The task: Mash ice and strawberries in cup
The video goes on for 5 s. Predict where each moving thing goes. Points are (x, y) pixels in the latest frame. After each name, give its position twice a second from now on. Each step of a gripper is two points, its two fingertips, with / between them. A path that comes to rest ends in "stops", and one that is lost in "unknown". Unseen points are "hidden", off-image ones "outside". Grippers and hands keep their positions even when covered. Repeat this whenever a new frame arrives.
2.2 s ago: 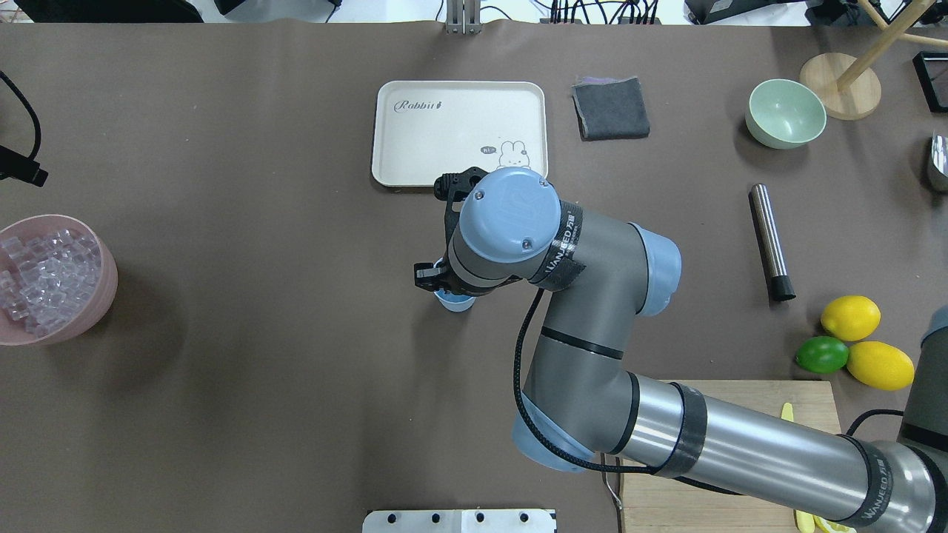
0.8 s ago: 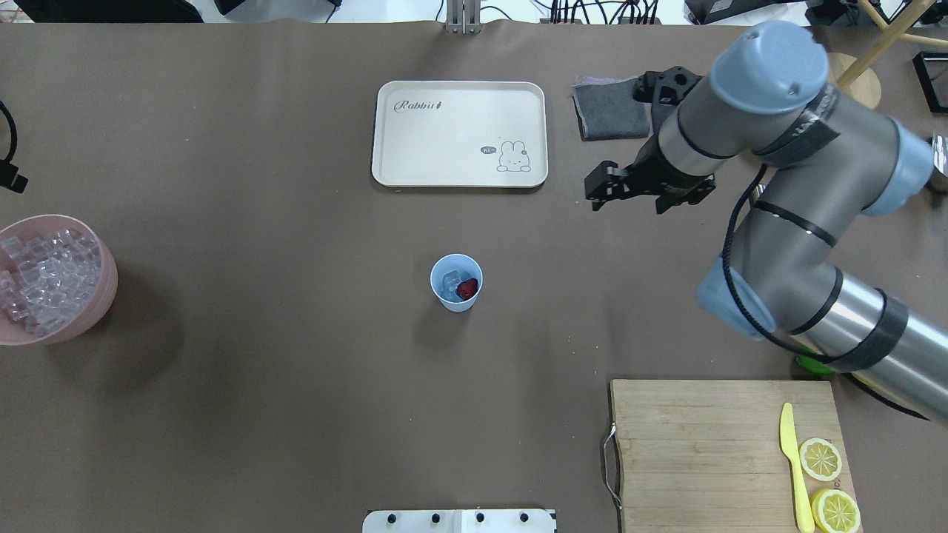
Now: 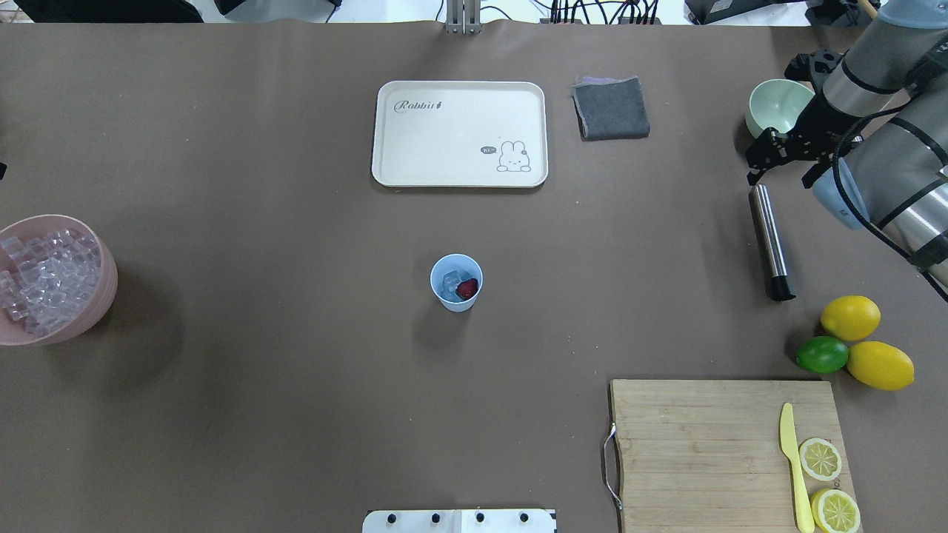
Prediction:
steel muddler with black tip: (772, 241) (772, 241) (771, 240) (759, 223) (708, 205) (611, 190) (521, 209) (460, 237) (456, 222) (456, 222) (454, 236)
robot's right gripper: (747, 184)/(798, 187) (749, 198)/(796, 201) (734, 217)/(774, 218) (739, 217)/(753, 217) (699, 164)/(713, 163) (589, 160)/(605, 158) (498, 181)/(515, 176) (436, 213)/(454, 205) (434, 189)/(452, 181) (440, 193)/(457, 186) (437, 213)/(454, 206)

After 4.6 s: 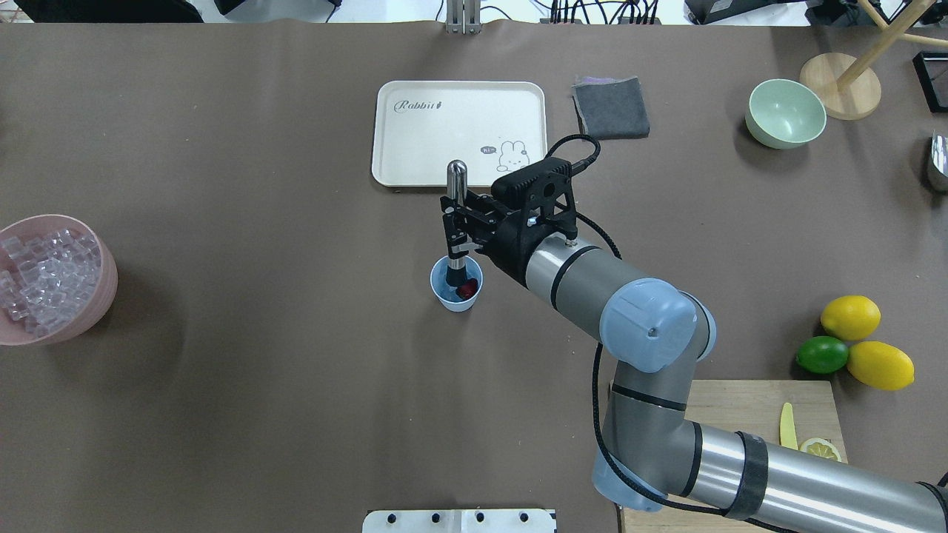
steel muddler with black tip: (456, 227) (448, 234) (423, 218) (435, 226) (446, 233) (455, 237) (454, 200) (530, 169) (639, 173) (715, 205) (748, 233)
robot's right gripper: (440, 200)/(456, 193) (431, 211)/(448, 204) (404, 192)/(423, 184) (422, 197)/(440, 189) (431, 211)/(448, 203) (435, 213)/(452, 205) (428, 174)/(447, 166) (501, 140)/(518, 133) (644, 134)/(660, 132) (711, 175)/(726, 175) (727, 212)/(741, 211)

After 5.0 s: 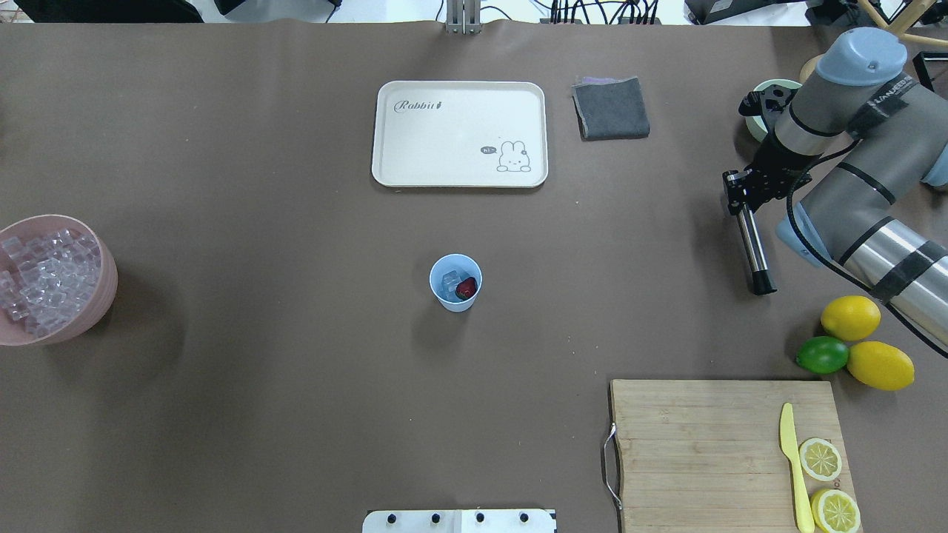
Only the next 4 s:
robot's right gripper: (728, 213)/(743, 212) (739, 213)/(755, 211) (754, 181)/(801, 181) (824, 114)/(879, 116) (910, 121)/outside outside outside outside outside

